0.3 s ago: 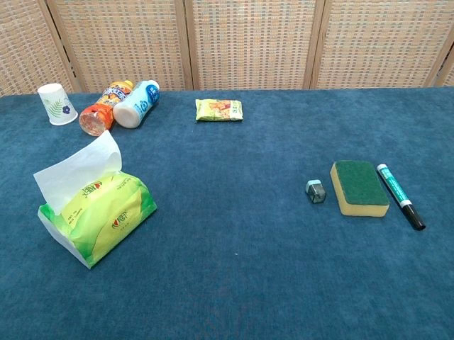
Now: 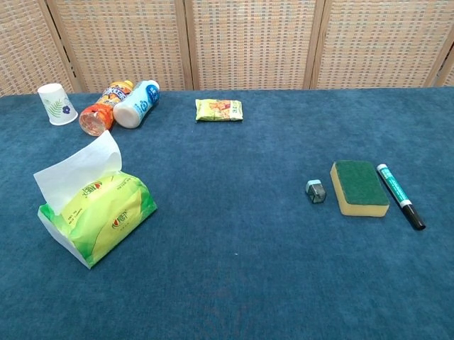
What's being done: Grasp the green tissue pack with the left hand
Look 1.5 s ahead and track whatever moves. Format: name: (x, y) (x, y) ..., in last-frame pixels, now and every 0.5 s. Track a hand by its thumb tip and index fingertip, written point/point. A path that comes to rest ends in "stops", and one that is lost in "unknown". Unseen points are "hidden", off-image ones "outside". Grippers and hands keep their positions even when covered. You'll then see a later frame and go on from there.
left robot hand: outside (26, 150)/(101, 115) (44, 169)/(107, 156) (56, 178)/(89, 177)

